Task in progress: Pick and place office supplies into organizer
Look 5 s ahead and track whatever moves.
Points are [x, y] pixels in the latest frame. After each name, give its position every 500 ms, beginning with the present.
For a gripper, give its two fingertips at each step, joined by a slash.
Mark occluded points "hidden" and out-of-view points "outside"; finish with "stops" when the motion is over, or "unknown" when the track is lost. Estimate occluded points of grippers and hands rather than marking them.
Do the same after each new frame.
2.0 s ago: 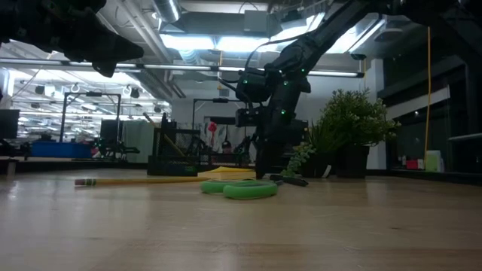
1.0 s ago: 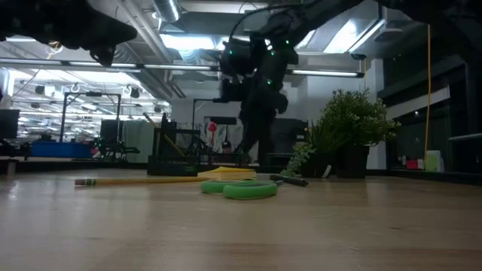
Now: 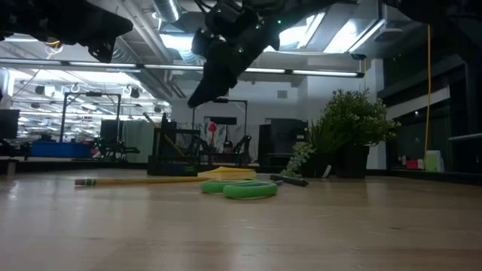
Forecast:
robot's left gripper: [131, 26]/[131, 26] [131, 26]/[131, 26] [130, 29]/[130, 29] [130, 30]/[130, 30] [130, 29]/[130, 29] [130, 29]/[130, 29] [126, 25]/[126, 25] [126, 24]/[126, 24] [102, 7]/[102, 7] [96, 13]/[96, 13] [104, 16]/[104, 15]
robot's right gripper: [189, 104]/[190, 106] [182, 115]/[183, 116] [169, 131]/[170, 131] [171, 143]/[172, 143] [175, 147]/[177, 147] [174, 147]/[177, 147] [185, 117]/[185, 117] [238, 111]/[238, 111] [242, 141]/[242, 141] [247, 144]/[247, 144] [229, 119]/[229, 120]

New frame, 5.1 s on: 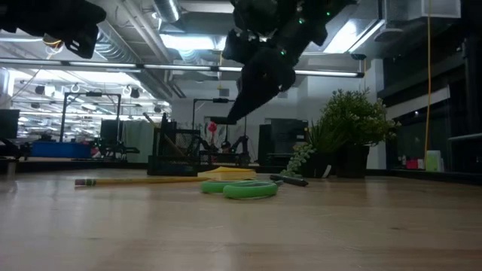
robot's right gripper: [228, 124]/[228, 124] [244, 146]/[239, 143] [238, 156]/[230, 149] [239, 170]/[233, 161] [240, 175]/[234, 166] [240, 184]/[232, 174] [239, 185]/[232, 175] [237, 184]/[235, 180] [236, 181]/[236, 180] [235, 175]/[235, 175] [220, 150]/[220, 150]

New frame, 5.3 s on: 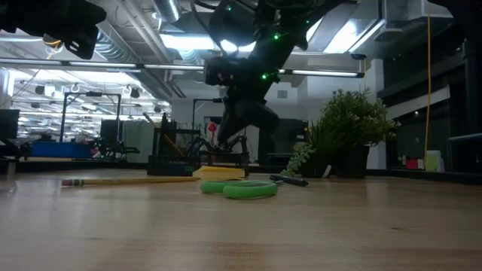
robot's right gripper: [219, 140]/[219, 140] [223, 145]/[222, 143] [227, 162]/[220, 151] [225, 181]/[219, 168] [220, 174]/[218, 161] [218, 177]/[215, 165] [221, 175]/[220, 163] [219, 178]/[217, 168] [219, 182]/[218, 173] [221, 191]/[220, 185] [223, 188]/[223, 187]

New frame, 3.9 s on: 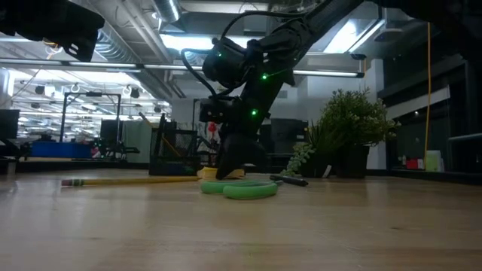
yellow sticky note pad: [221, 173] [221, 173] [222, 174] [224, 173] [229, 170] [233, 157] [232, 135] [228, 127] [225, 128] [220, 142] [220, 152]
robot's right gripper: [219, 179]/[218, 171] [221, 190]/[219, 182] [222, 188]/[222, 187] [224, 187]/[224, 187] [229, 172]/[229, 172] [229, 149]/[229, 149] [228, 117]/[228, 117] [227, 114]/[227, 114] [222, 113]/[222, 113] [219, 121]/[219, 121] [220, 142]/[220, 142]

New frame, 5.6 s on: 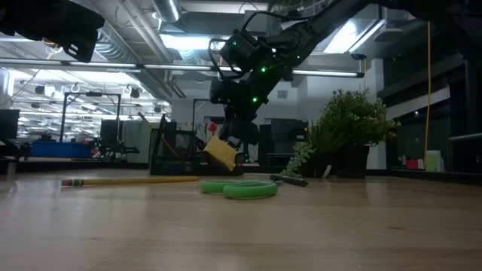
yellow sticky note pad: [221, 152] [221, 153] [221, 153] [218, 163] [217, 167] stops
robot's left gripper: [103, 21]/[102, 21] [102, 23]/[102, 23] [102, 23]/[102, 22] [104, 24]/[104, 24] [104, 24]/[104, 24] [101, 22]/[101, 22] [116, 27]/[116, 27] stops
robot's right gripper: [219, 138]/[219, 138] [212, 132]/[212, 132] [216, 147]/[216, 147] [218, 159]/[218, 159] [215, 150]/[215, 150] [221, 108]/[221, 108] [254, 107]/[254, 107] [271, 103]/[271, 103] [280, 117]/[280, 117] [292, 161]/[295, 162] [289, 166]/[296, 168]

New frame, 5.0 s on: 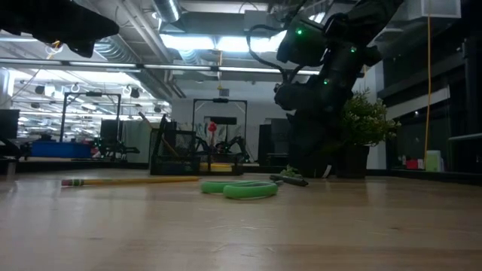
black pen: [289, 181] [290, 181] [291, 180] [288, 179] [291, 175] [278, 123] [145, 141] [12, 158] [20, 161] stops
robot's left gripper: [118, 29]/[116, 27] [120, 31]/[118, 29] [120, 31]/[118, 29] [120, 31]/[118, 29] [120, 30]/[120, 30] [122, 21]/[120, 18] [141, 14]/[134, 4] [168, 16]/[163, 4] [163, 17]/[156, 5] [145, 51]/[140, 43] [76, 105]/[69, 105]
robot's right gripper: [289, 166]/[296, 168] [288, 186]/[295, 187] [298, 192]/[302, 191] [302, 191]/[303, 190] [300, 178]/[300, 177] [273, 128]/[274, 128] [229, 29]/[229, 31] [228, 20]/[228, 21] [229, 18]/[229, 20] [231, 25]/[231, 27] [231, 25]/[231, 27]

